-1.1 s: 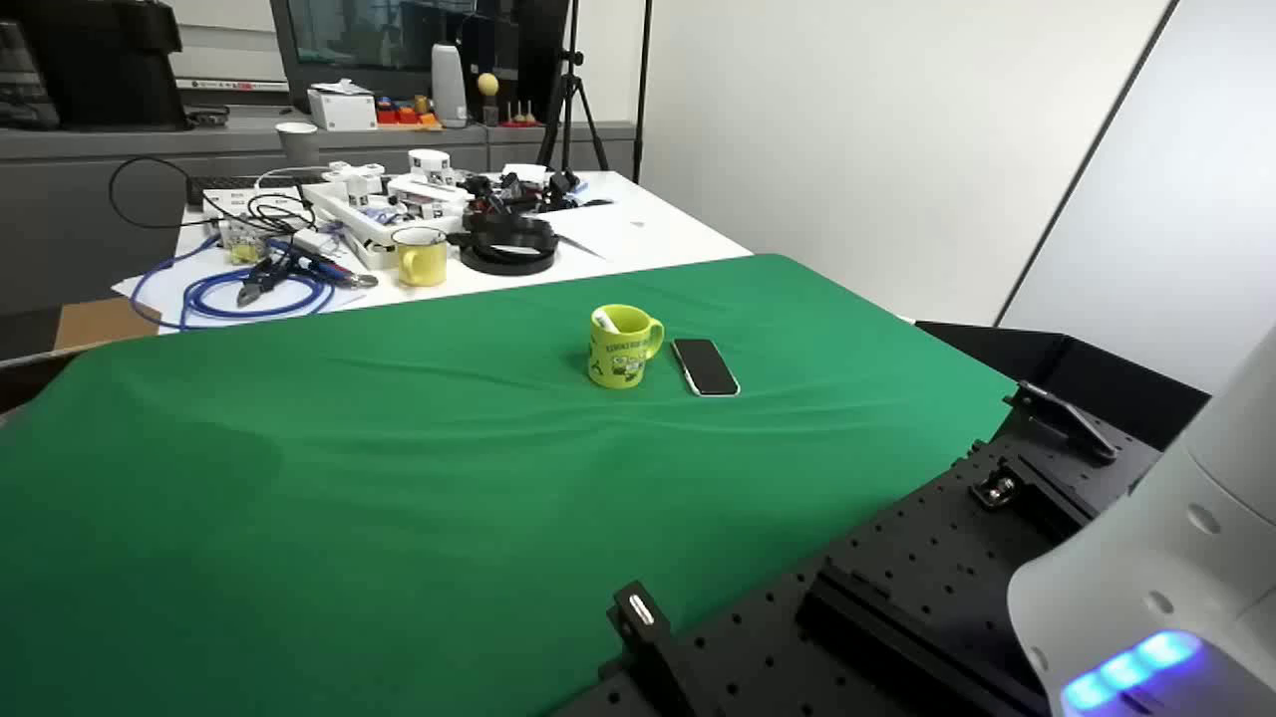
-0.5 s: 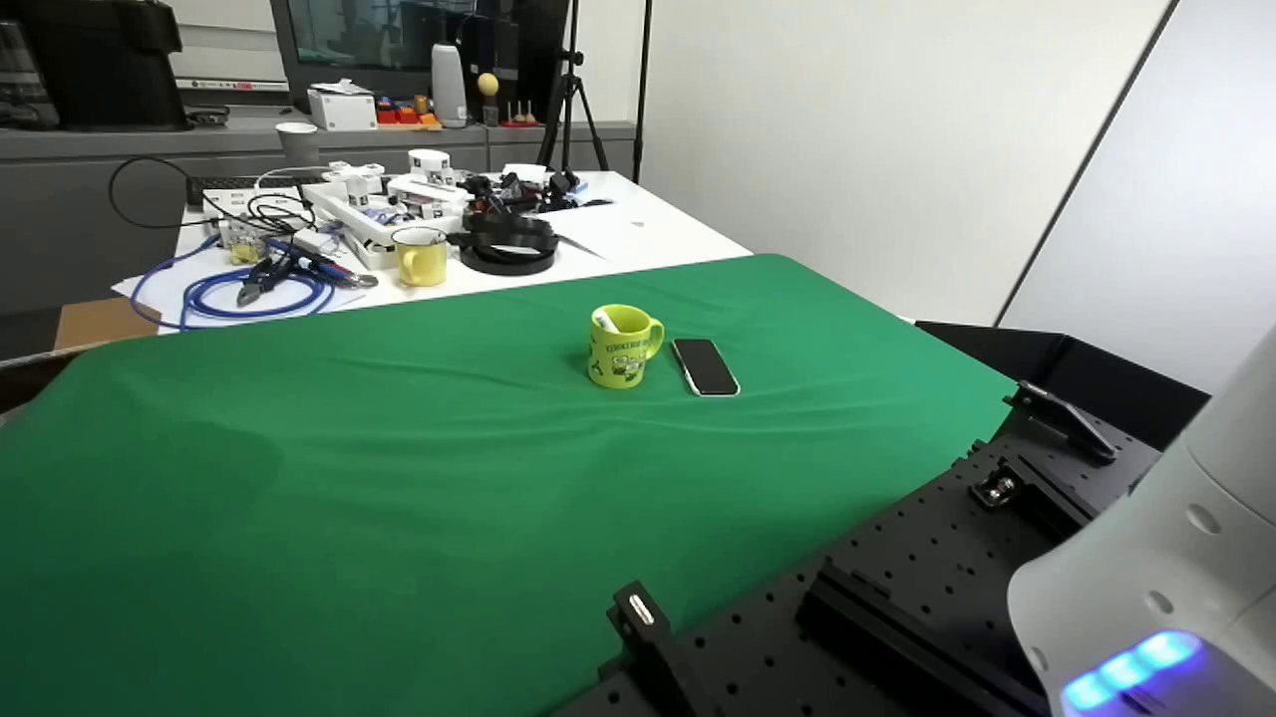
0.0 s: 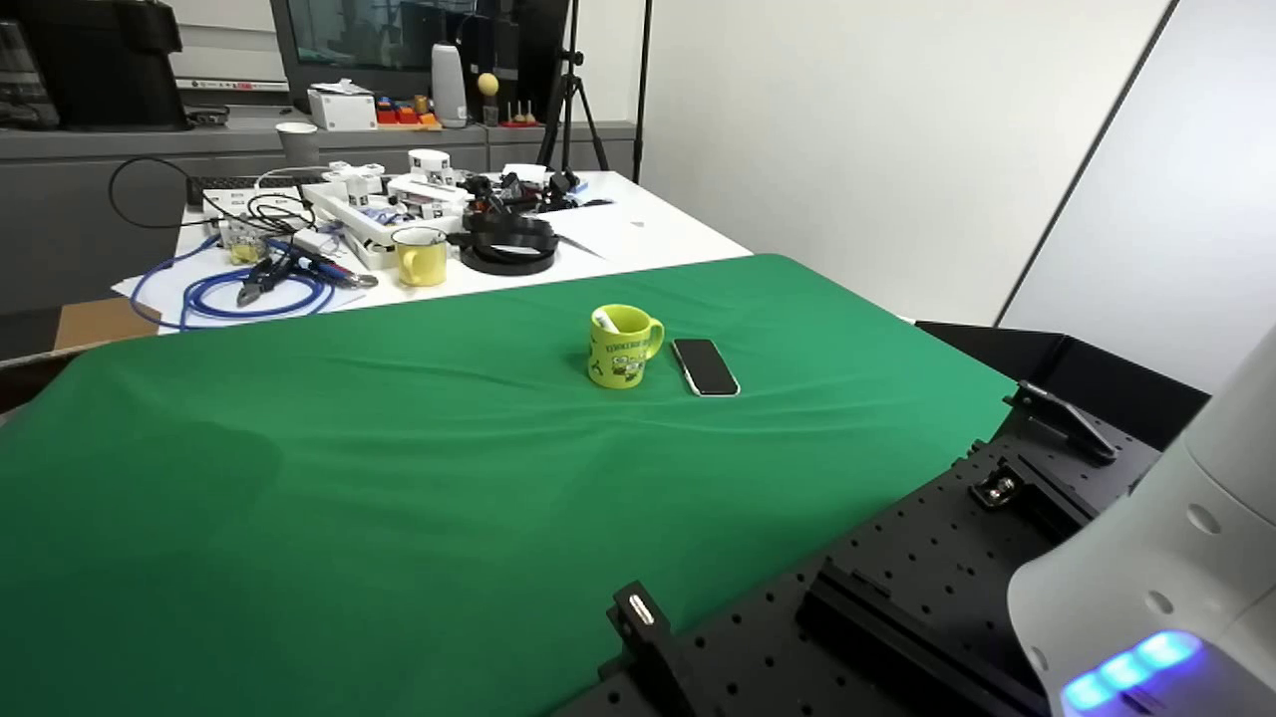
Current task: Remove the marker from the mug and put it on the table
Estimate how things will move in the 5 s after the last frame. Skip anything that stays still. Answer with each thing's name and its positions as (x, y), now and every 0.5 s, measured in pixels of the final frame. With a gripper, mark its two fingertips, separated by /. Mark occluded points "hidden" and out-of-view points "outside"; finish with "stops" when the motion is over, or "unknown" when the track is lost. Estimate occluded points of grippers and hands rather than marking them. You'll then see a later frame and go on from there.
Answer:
black two-finger gripper: outside outside outside outside outside (594, 30)/(674, 4) (593, 29)/(673, 3) (598, 112)/(664, 71) (602, 226)/(657, 178) (604, 282)/(656, 234) (605, 311)/(655, 267)

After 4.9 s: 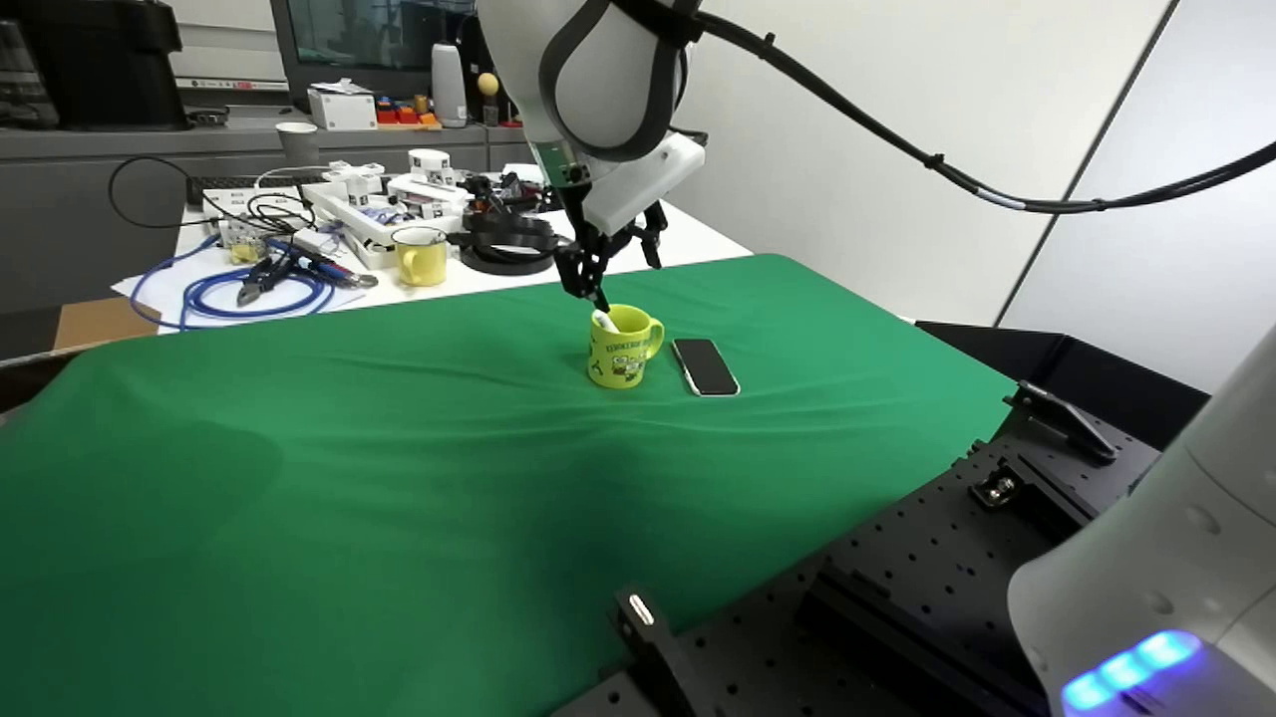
white marker with blue cap: (618, 343) (618, 343) (618, 343) (619, 342) (625, 336) (632, 329) (626, 293) (596, 224) (603, 301) (612, 390) (615, 467)
black two-finger gripper: (606, 311)/(656, 267) (597, 315)/(647, 271) (588, 318)/(636, 274) (591, 324)/(636, 283) (603, 319)/(633, 293) (615, 313)/(630, 302) (612, 283)/(626, 273) (582, 202)/(598, 191) (582, 279)/(598, 266) (583, 366)/(600, 352) (578, 444)/(596, 428)

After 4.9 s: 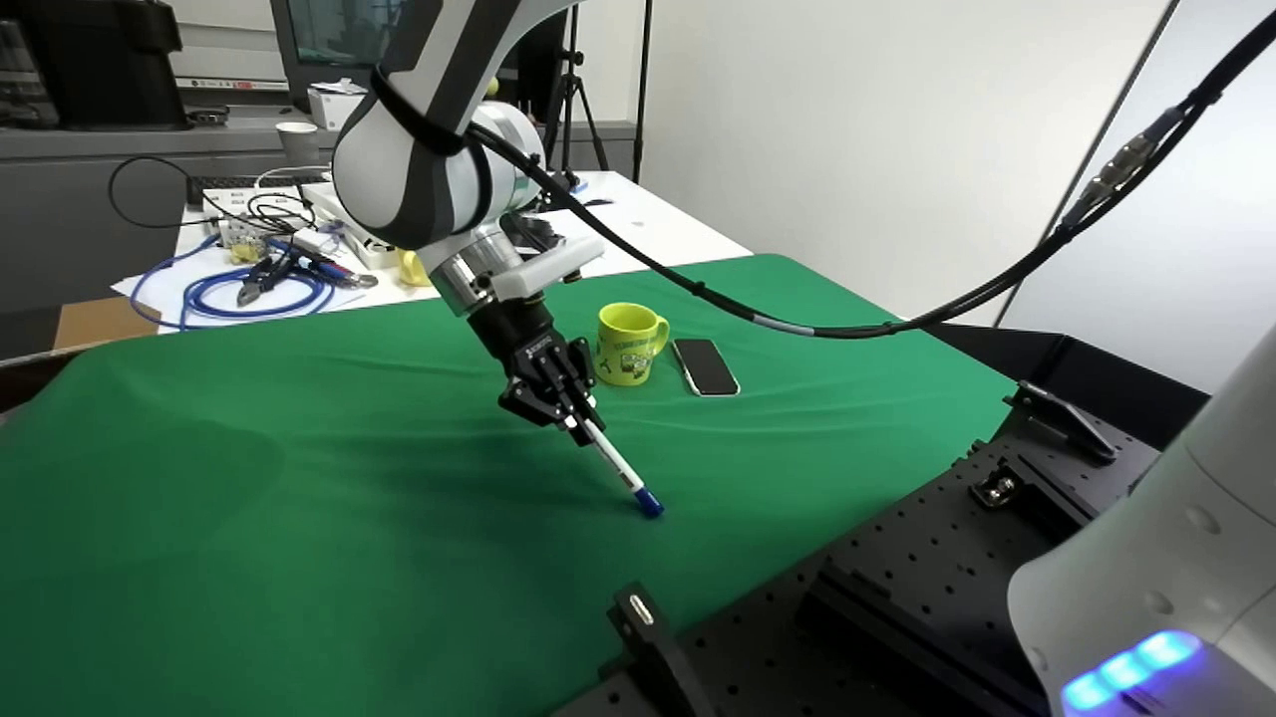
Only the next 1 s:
white marker with blue cap: (620, 466) (586, 473) (582, 484)
black two-finger gripper: (584, 442)/(602, 426) (539, 452)/(556, 437) (526, 414)/(558, 386)

